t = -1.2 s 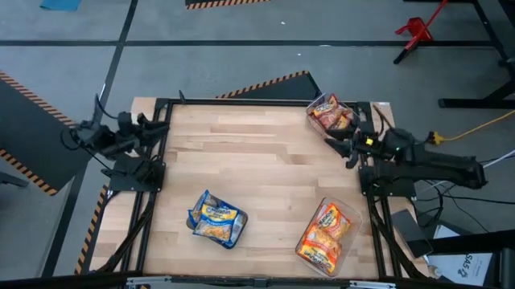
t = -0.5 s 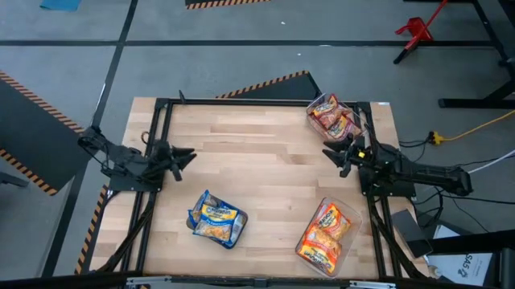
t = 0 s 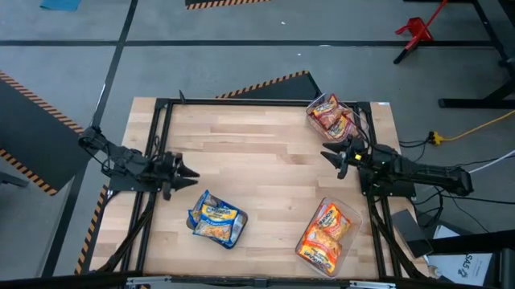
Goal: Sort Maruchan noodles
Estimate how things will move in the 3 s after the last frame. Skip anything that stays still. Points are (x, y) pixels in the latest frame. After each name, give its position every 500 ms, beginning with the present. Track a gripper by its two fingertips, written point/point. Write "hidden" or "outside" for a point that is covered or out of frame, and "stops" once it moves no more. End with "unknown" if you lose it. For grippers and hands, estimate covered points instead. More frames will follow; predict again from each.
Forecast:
robot's left gripper: (199, 177)/(197, 182) (181, 207)/(174, 213) (194, 193)/(190, 200) stops

